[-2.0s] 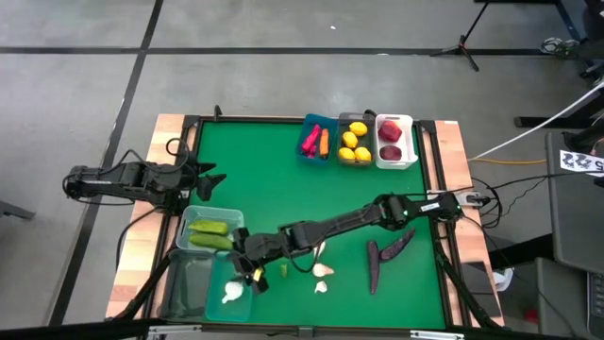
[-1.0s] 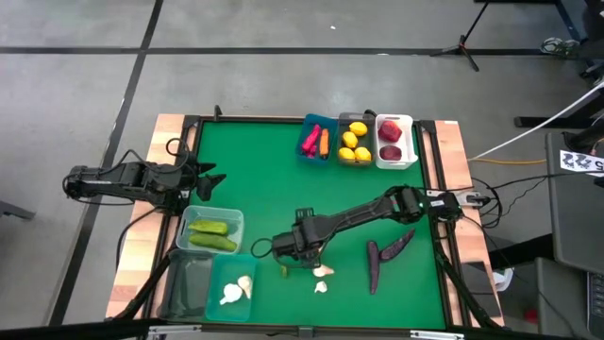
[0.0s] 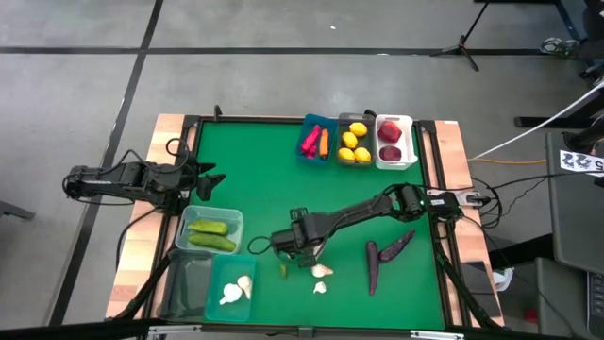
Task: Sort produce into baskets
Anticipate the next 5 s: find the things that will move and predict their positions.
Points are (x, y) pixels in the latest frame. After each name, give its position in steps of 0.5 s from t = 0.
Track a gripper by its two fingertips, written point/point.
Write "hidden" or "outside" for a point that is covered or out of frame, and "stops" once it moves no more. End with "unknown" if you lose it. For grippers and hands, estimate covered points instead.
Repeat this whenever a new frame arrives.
cream garlic bulb: (319, 248) (319, 248) (319, 248) (319, 248) hidden hidden hidden hidden hidden hidden (237, 264)
robot's right gripper: (299, 242)/(298, 234) (262, 251)/(261, 241) (235, 279)/(231, 269) (235, 285)/(229, 270) (256, 255)/(254, 234) (317, 248)/(311, 230) (321, 256)/(313, 239) (321, 258)/(313, 241) (318, 254)/(315, 246) (292, 254)/(289, 244) (236, 270)/(233, 258)

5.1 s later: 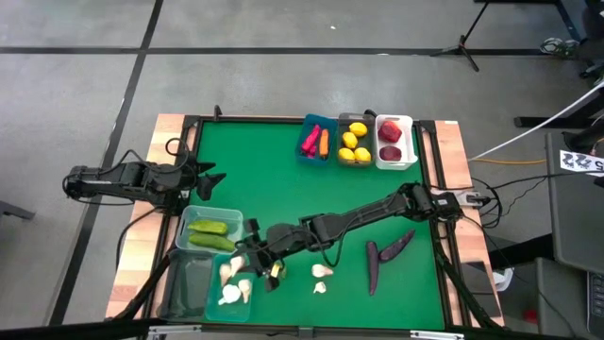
robot's right gripper: (234, 270)/(230, 258) (228, 281)/(224, 269) (232, 277)/(228, 263) (231, 269)/(227, 247) (270, 251)/(269, 230) (315, 240)/(314, 219) (330, 245)/(334, 225) (323, 260)/(326, 241) (318, 271)/(320, 254) (319, 278)/(321, 261) (319, 263)/(322, 253)

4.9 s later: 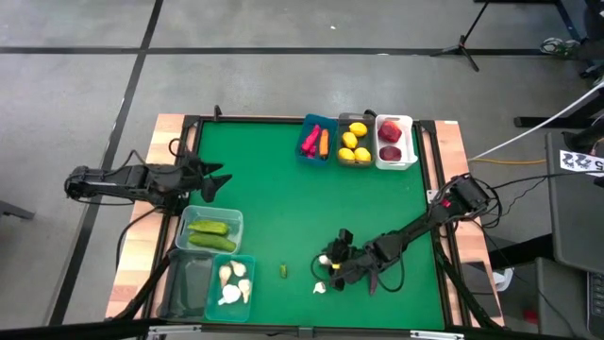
pinkish garlic bulb: (327, 260) (319, 255) (298, 256) (269, 261) (239, 265) (242, 269) (246, 272) stops
robot's left gripper: (223, 166)/(231, 176) (227, 175)/(220, 194) (216, 197)/(198, 216) (216, 196)/(199, 215) (220, 197)/(204, 218) (223, 197)/(207, 218) (220, 201)/(210, 214) (224, 204)/(212, 219) stops
robot's right gripper: (318, 266)/(322, 252) (315, 260)/(318, 251) (294, 249)/(296, 240) (251, 261)/(251, 250) (231, 273)/(229, 262) (231, 272)/(228, 262) (231, 266)/(228, 250) (296, 279)/(293, 263) (317, 302)/(313, 285) (311, 297)/(307, 281) (319, 295)/(316, 280)

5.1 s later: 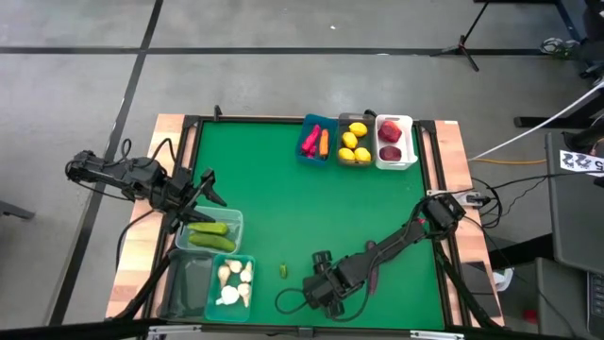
small white garlic: hidden hidden hidden (250, 262) (244, 267) (234, 276) (223, 286) stops
robot's right gripper: (320, 294)/(317, 279) (319, 293)/(316, 278) (315, 288)/(314, 283) (287, 270)/(286, 264) (237, 277)/(235, 269) (235, 279)/(232, 268) (252, 269)/(248, 251) (279, 275)/(277, 259) (278, 278)/(279, 262) stops

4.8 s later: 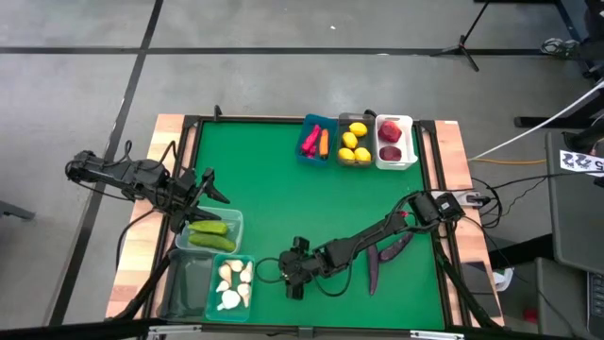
robot's right gripper: (280, 278)/(283, 264) (282, 273)/(282, 270) (285, 260)/(285, 256) (297, 195)/(298, 191) (312, 132)/(314, 129) (314, 141)/(317, 136) (315, 149)/(319, 137) (366, 180)/(372, 165) (386, 233)/(389, 218) (397, 253)/(394, 236) (393, 259)/(390, 242)

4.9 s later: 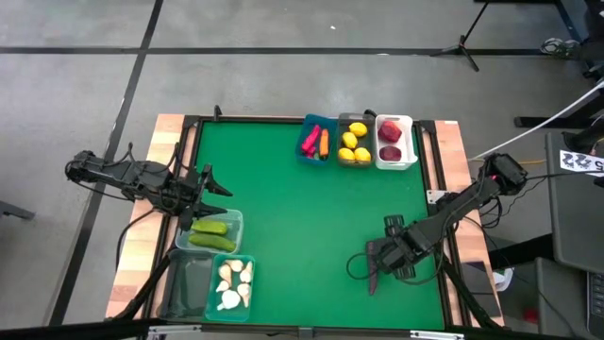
purple eggplant: hidden hidden hidden hidden hidden (304, 237) (246, 259) (218, 274) (209, 273) (206, 268) (203, 266)
robot's left gripper: (232, 196)/(227, 211) (232, 196)/(227, 211) (232, 196)/(227, 211) (232, 196)/(227, 211) (232, 196)/(227, 212) (232, 195)/(226, 210) (224, 190)/(217, 205) (209, 182)/(200, 197) stops
robot's right gripper: (392, 258)/(390, 242) (394, 259)/(391, 243) (392, 264)/(388, 246) (390, 262)/(388, 248) (378, 250)/(378, 237) (297, 243)/(298, 228) (239, 265)/(236, 248) (213, 291)/(206, 275) (206, 278)/(200, 262) (206, 276)/(201, 261) (204, 273)/(201, 257)

